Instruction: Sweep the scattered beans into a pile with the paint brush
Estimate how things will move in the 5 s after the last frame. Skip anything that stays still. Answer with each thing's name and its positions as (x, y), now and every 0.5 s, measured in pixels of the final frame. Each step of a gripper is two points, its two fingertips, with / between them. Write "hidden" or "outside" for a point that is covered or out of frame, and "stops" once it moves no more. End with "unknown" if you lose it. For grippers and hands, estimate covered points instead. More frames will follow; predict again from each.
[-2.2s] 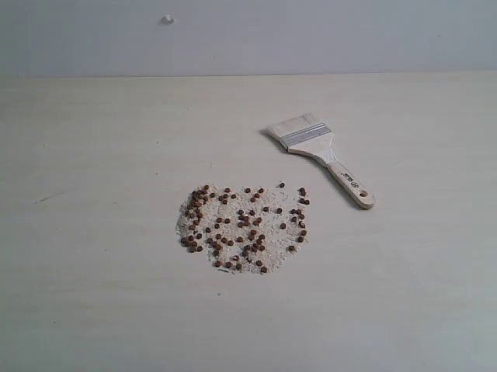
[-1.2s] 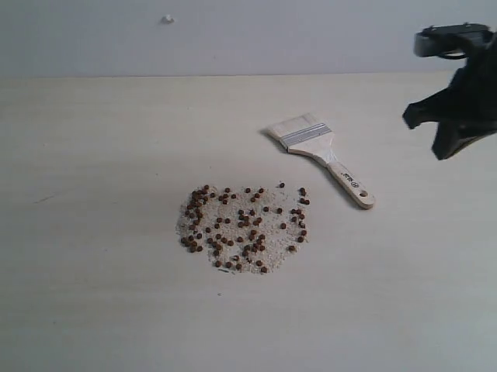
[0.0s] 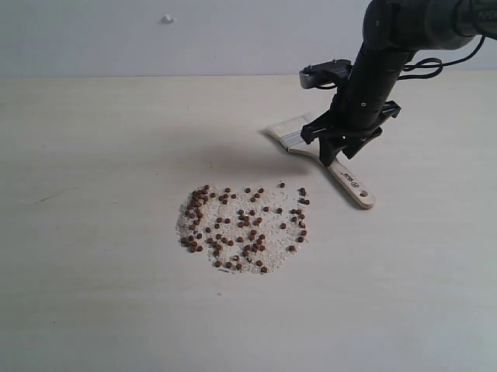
wooden paint brush: (318, 153) (318, 153) (318, 153) (318, 153) (312, 149) (305, 149) (305, 146) (308, 141) (314, 135) stops
robot's right gripper: (322, 163)/(346, 156) (320, 164)/(344, 157) (320, 172)/(344, 165) (325, 171)/(348, 163) (312, 167)/(334, 154) (307, 172)/(329, 159) (303, 175)/(319, 168) (313, 143)/(330, 135) (320, 139)/(337, 130) (320, 141)/(337, 132) (319, 132)/(335, 123)

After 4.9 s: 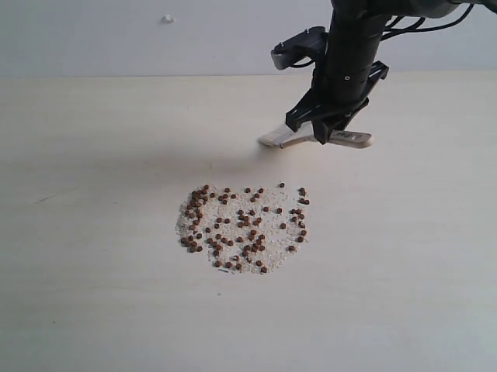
wooden paint brush: (312, 135) (314, 123) (313, 126) (313, 126) (321, 164) (324, 164) (324, 164) (322, 165) (320, 165) (319, 166) (320, 160)
robot's left gripper: outside outside outside (250, 68)/(280, 130) (270, 77)/(304, 130) (279, 79)/(312, 133) (278, 68)/(311, 125) (261, 72)/(294, 126) (262, 71)/(295, 125) (262, 71)/(295, 125) (265, 75)/(296, 131)
robot's right gripper: (320, 139)/(335, 129) (317, 115)/(333, 105) (317, 119)/(333, 109) (317, 119)/(333, 109) (313, 96)/(314, 95) (334, 94)/(342, 90) (336, 159)/(350, 153) (315, 159)/(338, 142) (319, 181)/(342, 164) (317, 182)/(338, 166) (320, 181)/(335, 171)

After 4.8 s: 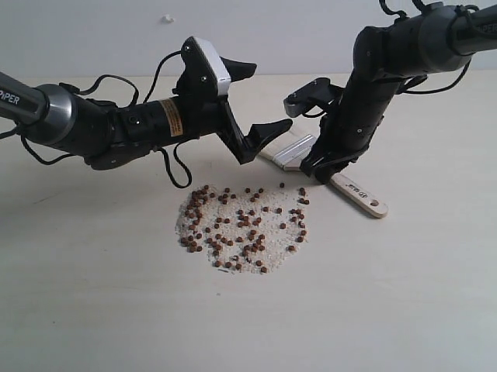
wooden paint brush: (319, 166) (321, 151) (319, 136) (308, 123) (304, 120) (289, 107) (230, 79) (204, 67) (218, 74) (234, 81) (237, 84)
robot's left gripper: (262, 72)/(295, 125) (270, 81)/(297, 139) (270, 97)/(289, 159) (276, 90)/(286, 157) (282, 108)/(286, 130) (284, 116)/(285, 127) (217, 66)/(221, 71) (217, 78)/(220, 82) (225, 81)/(228, 85) (240, 88)/(243, 92) (244, 91)/(247, 96)
robot's right gripper: (320, 181)/(334, 171) (320, 174)/(336, 164) (324, 143)/(341, 135) (296, 130)/(313, 126) (290, 134)/(308, 132) (272, 86)/(308, 77) outside outside (213, 5)/outside (213, 0)/outside (218, 28)/(228, 18)

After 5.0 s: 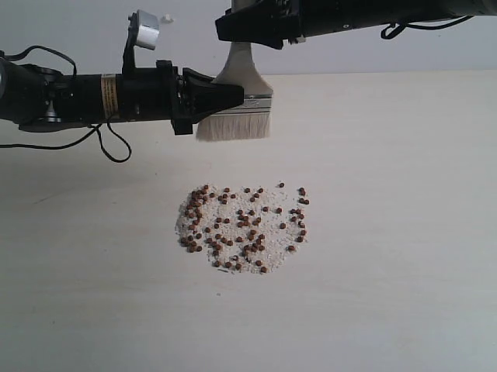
wooden paint brush: (237, 84) (237, 79) (297, 47) (357, 16) (404, 33) (450, 51) (441, 74) (427, 89) hidden (470, 13) (494, 66)
robot's left gripper: (244, 91)/(247, 96) (245, 85)/(247, 90) (229, 53)/(251, 74) (131, 31)/(131, 31) outside outside outside outside stops
robot's right gripper: (218, 28)/(228, 18) (220, 17)/(224, 15) (243, 5)/(247, 4) outside outside outside outside (411, 36)/(423, 32) outside outside outside

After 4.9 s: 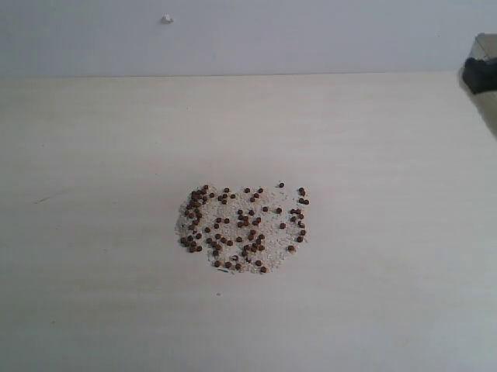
wooden paint brush: (494, 66) hidden hidden (359, 128) (343, 127) (317, 126) (290, 125) (275, 155) (268, 205) (252, 182) (237, 159)
brown beans and white grains: (242, 227) (242, 227) (242, 227) (242, 227) (241, 228) (238, 229) (236, 230) (231, 230) (224, 230) (221, 230) (217, 230)
robot's right gripper: outside outside (484, 76)/(495, 72) (372, 64)/(383, 61) (302, 121)/(310, 117) (264, 130)/(272, 126) (241, 95)/(250, 92) (305, 129)/(313, 125) (272, 162)/(280, 159) (236, 152)/(245, 150) (230, 113)/(240, 111)

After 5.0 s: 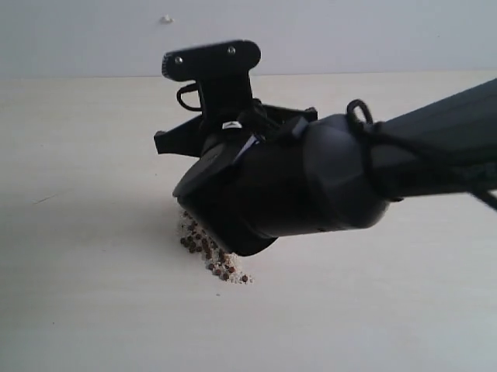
wooden paint brush: (237, 159) (214, 132) (219, 138) (224, 172) (221, 218) (215, 240) (211, 224) (192, 169) (141, 164) (150, 118) (166, 151)
robot's right gripper: (230, 113)/(240, 111) (161, 92)/(169, 85) (150, 183)/(153, 172) (185, 142)/(187, 136) (183, 210)/(185, 204) (179, 217)/(181, 213) (175, 189)/(177, 184) (166, 132)/(169, 127) (108, 137)/(116, 132) (150, 49)/(160, 51) (158, 109)/(167, 112)

